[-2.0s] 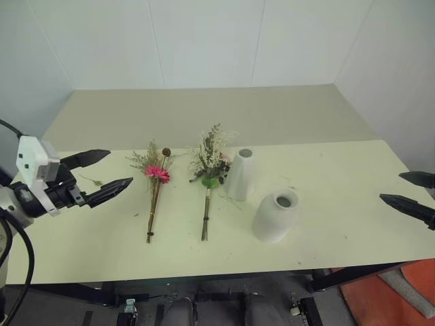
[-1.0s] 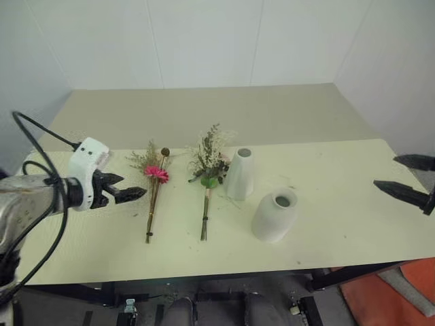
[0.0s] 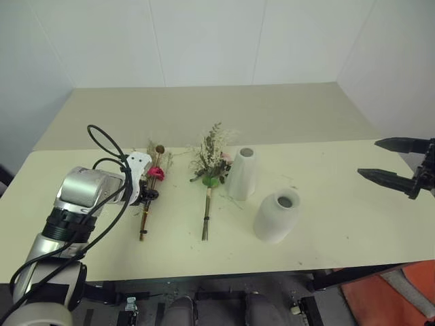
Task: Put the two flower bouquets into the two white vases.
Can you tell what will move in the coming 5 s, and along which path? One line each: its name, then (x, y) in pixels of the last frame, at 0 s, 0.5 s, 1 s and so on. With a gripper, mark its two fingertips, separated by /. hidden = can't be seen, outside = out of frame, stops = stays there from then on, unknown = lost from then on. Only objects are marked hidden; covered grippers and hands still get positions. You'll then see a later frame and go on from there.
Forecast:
bouquet with bright pink daisy: (149, 177) (145, 164) (144, 159) (143, 159) (143, 159) (157, 123) (178, 63) (242, 35) (269, 45) (273, 67) (274, 104)
left gripper: (145, 192)/(157, 195) (139, 146)/(139, 149) (131, 145)/(135, 148) (124, 158)/(142, 166) (129, 169)/(147, 177) (155, 141)/(164, 145) (187, 88)/(192, 91) (255, 60)/(258, 62) (277, 76)/(281, 79) (277, 100)/(281, 103) (241, 125)/(254, 139)
right gripper: (374, 143)/(357, 170) (379, 144)/(361, 172) (378, 147)/(359, 175) (375, 150)/(356, 177) (374, 152)/(355, 178) (370, 154)/(351, 180) (364, 158)/(346, 182) (353, 156)/(337, 181) (356, 160)/(338, 185) (356, 158)/(336, 185) (354, 161)/(334, 187)

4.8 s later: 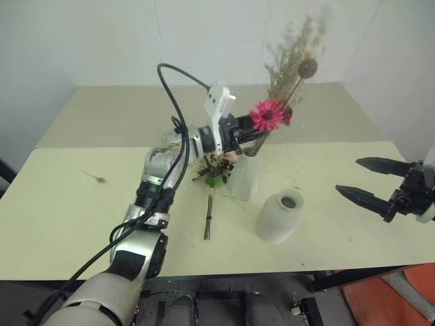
bouquet with bright pink daisy: (279, 98) (266, 113) stops
bouquet with pale roses and white sprigs: (211, 170) (211, 170) (211, 170) (210, 168) (173, 96) (188, 40) (261, 37) (336, 51) (366, 66) (375, 73) (374, 70)
left gripper: (265, 115)/(273, 128) (205, 140)/(225, 155) (202, 184)/(223, 194) (201, 192)/(212, 195) (176, 134)/(182, 135) (196, 89)/(201, 91) (256, 104)/(260, 109) (314, 124)/(318, 129) (337, 135)/(340, 140) (343, 140)/(347, 145) (342, 139)/(346, 144)
right gripper: (355, 161)/(335, 187) (351, 161)/(332, 187) (339, 159)/(324, 186) (339, 162)/(324, 190) (339, 159)/(325, 188) (347, 163)/(334, 191) (365, 180)/(354, 209) (368, 186)/(357, 215) (369, 187)/(356, 216) (370, 187)/(357, 216) (368, 185)/(354, 214)

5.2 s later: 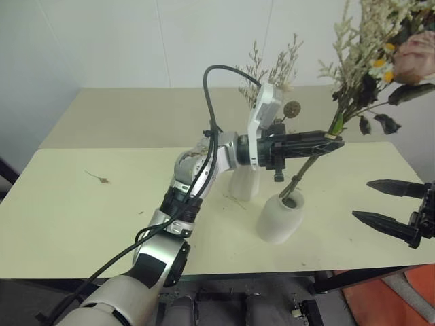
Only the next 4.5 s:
bouquet with pale roses and white sprigs: (372, 68) (377, 61) (377, 100) (366, 115) (351, 120) (337, 124) (321, 132) (307, 141) (315, 141) (315, 141)
left gripper: (341, 138)/(345, 143) (347, 134)/(350, 139) (341, 161)/(343, 166) (329, 172)/(332, 177) (315, 177)/(319, 193) (302, 182)/(307, 209) (298, 182)/(305, 214) (291, 180)/(299, 214) (247, 175)/(252, 208) (200, 168)/(206, 201)

